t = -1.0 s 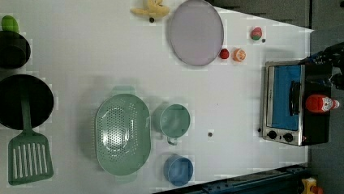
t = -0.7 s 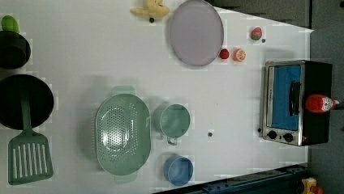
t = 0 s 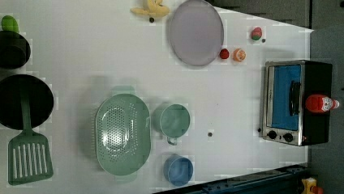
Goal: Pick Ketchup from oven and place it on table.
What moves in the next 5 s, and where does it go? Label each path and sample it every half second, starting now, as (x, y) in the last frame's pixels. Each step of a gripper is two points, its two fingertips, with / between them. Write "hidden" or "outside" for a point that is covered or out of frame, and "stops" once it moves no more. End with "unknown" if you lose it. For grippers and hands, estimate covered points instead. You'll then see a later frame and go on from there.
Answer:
red ketchup bottle: (321, 103) (321, 103) (321, 104) (322, 104) (325, 101) (327, 89) (302, 78) (258, 88) (235, 95) (224, 98) (220, 100)
black robot gripper: outside outside (333, 97)/(332, 115) (329, 95)/(329, 113) (328, 93)/(329, 109) outside (294, 67)/(311, 86) (249, 82)/(263, 96) (227, 89)/(240, 101) (234, 73)/(247, 90) (261, 62)/(273, 84)

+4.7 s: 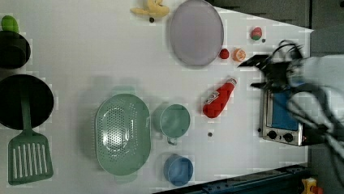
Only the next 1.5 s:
black robot gripper: (237, 66)/(250, 85) (280, 59)/(292, 83) (309, 58)/(320, 84) (315, 66)/(328, 91)

